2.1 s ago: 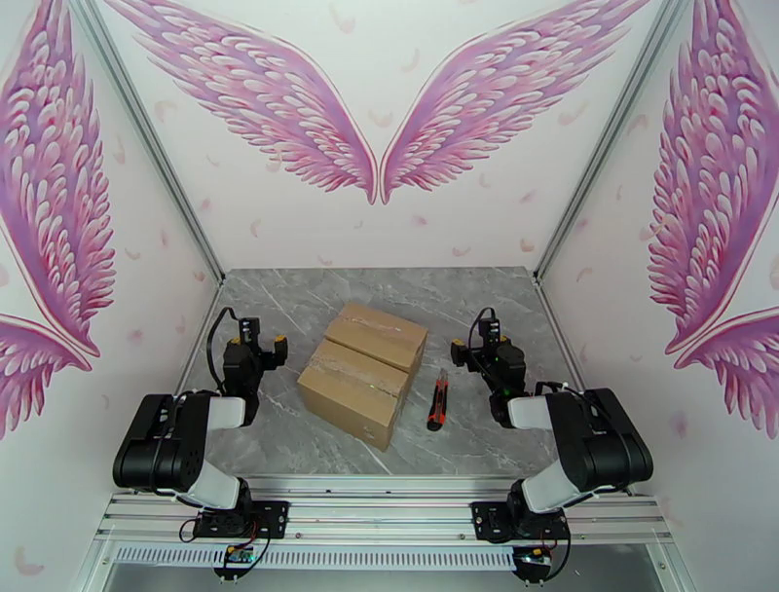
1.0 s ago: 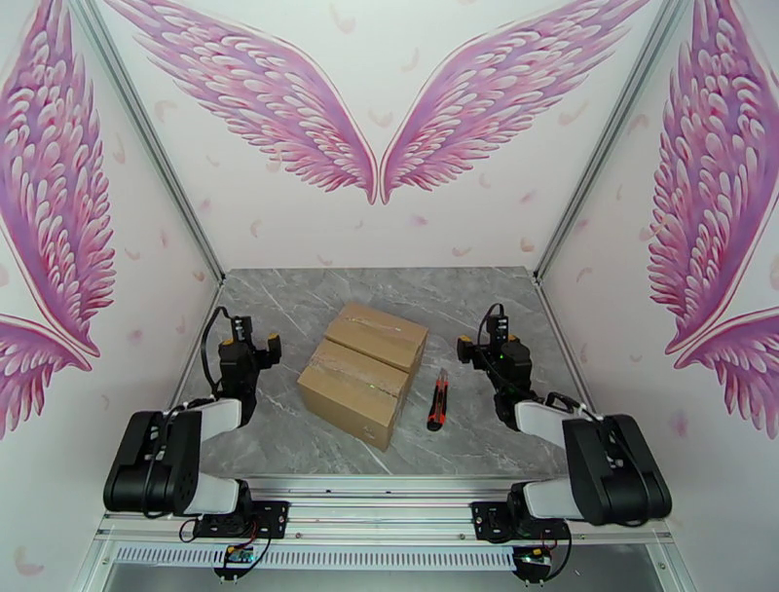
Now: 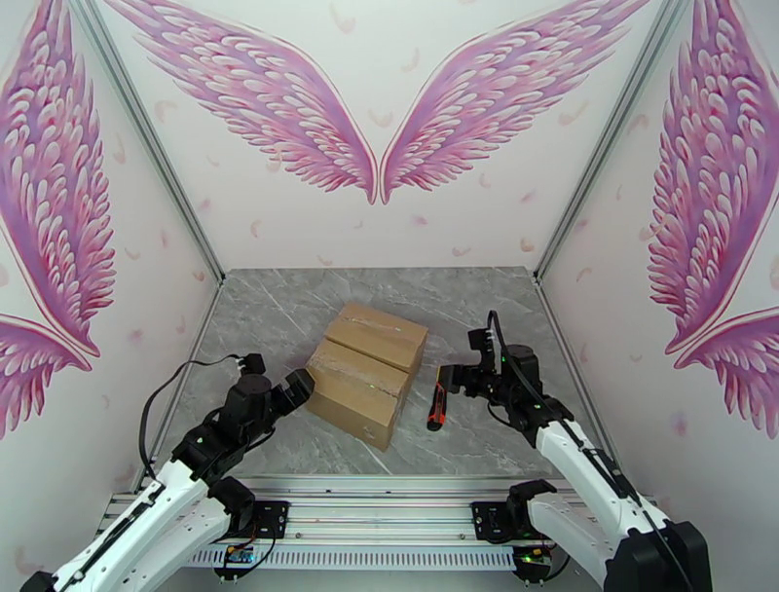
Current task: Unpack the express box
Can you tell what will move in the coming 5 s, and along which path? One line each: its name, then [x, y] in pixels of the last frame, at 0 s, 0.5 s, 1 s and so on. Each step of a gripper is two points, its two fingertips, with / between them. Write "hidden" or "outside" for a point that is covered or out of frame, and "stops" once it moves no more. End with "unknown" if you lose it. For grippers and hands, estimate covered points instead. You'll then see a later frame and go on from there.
brown cardboard box: [353, 393] [358, 390] [358, 370] [353, 364] [352, 365] [353, 361] stops
brown cardboard box: [375, 347] [377, 343] [391, 333] [392, 330] [390, 328] [393, 322] stops
left gripper: [273, 393]/[308, 376] [302, 373]/[336, 361] [314, 332]/[342, 323] [307, 329]/[334, 322] [300, 343]/[327, 337] [310, 332]/[337, 329] [313, 326]/[342, 325] [315, 334]/[346, 337] [318, 341]/[350, 346] stops
right gripper: [439, 372]/[484, 374] [416, 384]/[456, 382] [399, 382]/[436, 380] [393, 374]/[427, 373] [396, 361]/[430, 359] [394, 348]/[427, 346] [402, 346]/[436, 342] [419, 380]/[450, 375] [426, 400]/[452, 395] stops

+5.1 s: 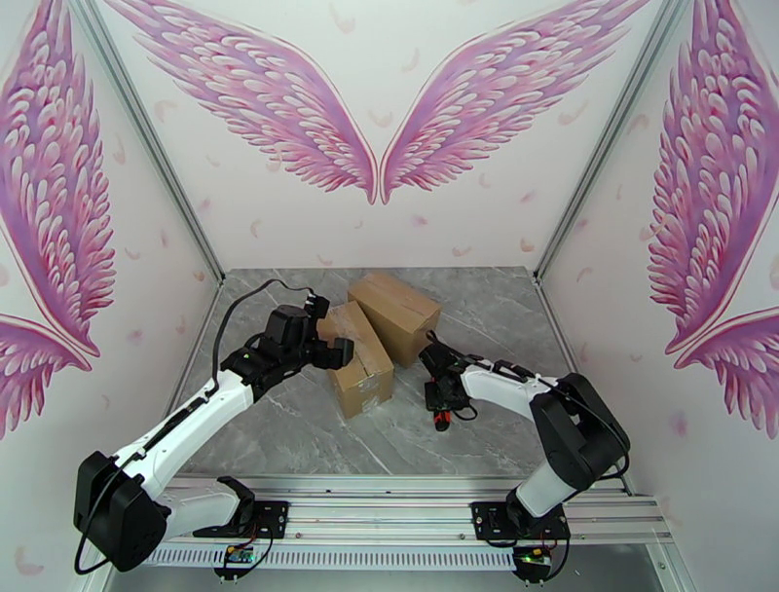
red and black utility knife: [441, 401] [438, 389] [425, 371] [414, 361] [409, 355] [403, 343] [396, 325] [405, 307] [414, 290] [422, 276] [430, 274]
left gripper: [320, 342]/[353, 348] [322, 340]/[355, 345] [353, 335]/[386, 340] [381, 335]/[400, 338] [391, 334]/[398, 337] [385, 322]/[392, 324] [380, 305]/[387, 306] [387, 287]/[394, 288] [394, 270]/[401, 271] [400, 257]/[407, 259] [404, 257]/[410, 259]
right gripper: [431, 401]/[449, 397] [430, 390]/[447, 387] [418, 378]/[435, 372] [406, 370]/[424, 363] [400, 366]/[419, 357] [397, 360]/[422, 347] [395, 352]/[430, 335] [400, 328]/[434, 314] [405, 304]/[437, 294] [411, 283]/[440, 278] [415, 274]/[441, 275]

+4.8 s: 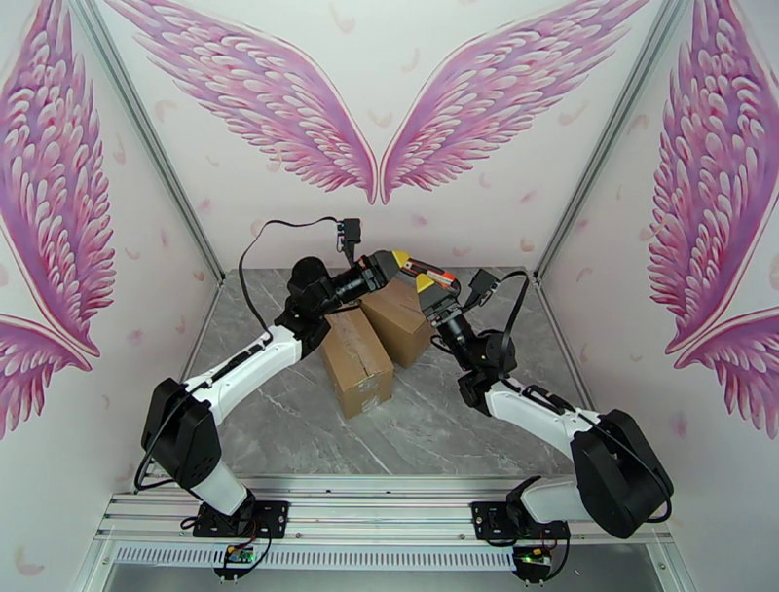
red and black utility knife: [427, 273] [432, 277] [433, 281] [432, 282] [426, 286] [382, 278] [354, 290] [347, 290] [340, 294] [338, 302] [342, 309]
left gripper: [403, 256]/[409, 257] [406, 261]/[412, 263] [406, 268]/[412, 270] [405, 269]/[412, 272] [380, 274]/[387, 277] [325, 290]/[332, 291] [321, 307]/[329, 308] stops
right gripper: [416, 275]/[442, 274] [416, 272]/[438, 276] [420, 269]/[433, 278] [423, 268]/[432, 280] [419, 272]/[427, 283] [370, 269]/[385, 277] [341, 287]/[358, 287] [333, 287]/[351, 287] [326, 290]/[343, 291] [324, 298]/[341, 299] [329, 305]/[346, 307]

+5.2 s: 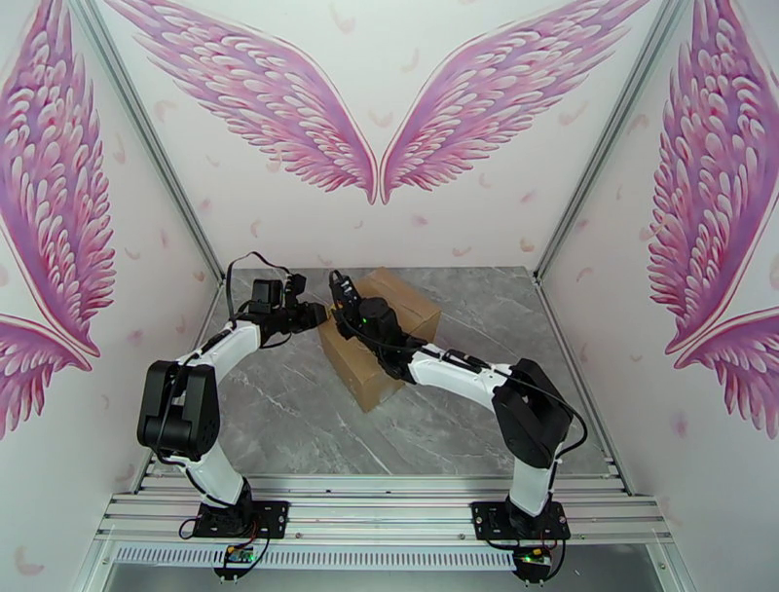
red and black utility knife: [344, 312] [354, 320] [364, 327] [374, 332] [383, 336] stops
right gripper: [331, 308]/[348, 309] [342, 316]/[359, 317] [352, 324]/[369, 325] [361, 328]/[378, 330] [370, 333]/[387, 334] stops

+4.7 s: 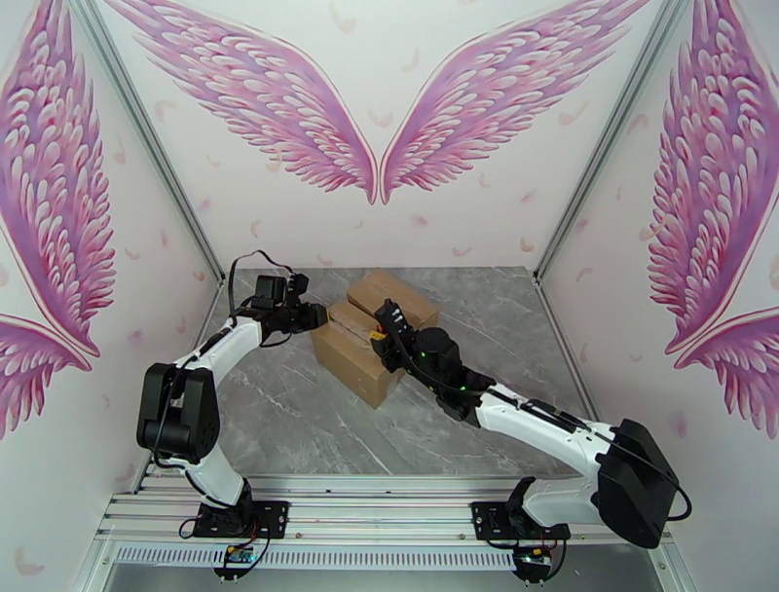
red and black utility knife: [383, 335] [390, 339] [396, 343] [403, 346] [410, 344] [367, 312] [350, 303] [343, 301] stops
right gripper: [370, 333]/[387, 334] [377, 336]/[394, 337] [383, 340]/[400, 341] [389, 343]/[407, 344] [396, 342]/[413, 343] [352, 311]/[369, 311] [335, 301]/[352, 301] [327, 298]/[344, 299] [321, 295]/[338, 297] stops

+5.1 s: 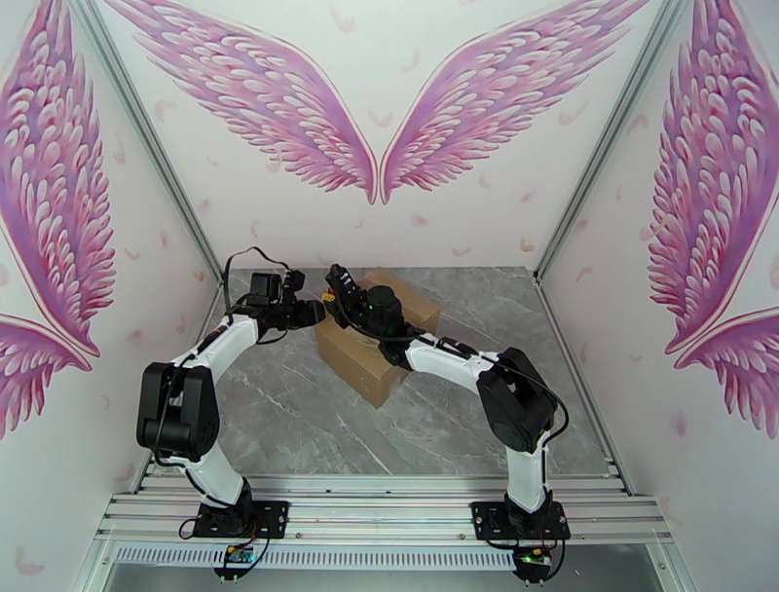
red and black utility knife: [337, 300] [338, 300] [341, 300] [346, 301] [355, 295] [409, 304] [429, 334] [424, 343] [424, 347] [435, 349] [438, 352]
left gripper: [320, 309]/[327, 311] [321, 309]/[328, 311] [322, 310]/[329, 311] [322, 310]/[330, 312] [320, 312]/[327, 313] [325, 313]/[332, 314] [332, 316]/[339, 317] [328, 331]/[335, 334] [318, 340]/[325, 344] [344, 344]/[347, 372] [360, 343]/[359, 390]
right gripper: [323, 294]/[340, 296] [323, 294]/[340, 296] [326, 296]/[343, 298] [330, 298]/[347, 299] [338, 294]/[355, 294] [393, 303]/[411, 303] [417, 336]/[434, 335] [413, 344]/[430, 344] [415, 342]/[431, 346] [427, 341]/[441, 350] [431, 343]/[444, 353]

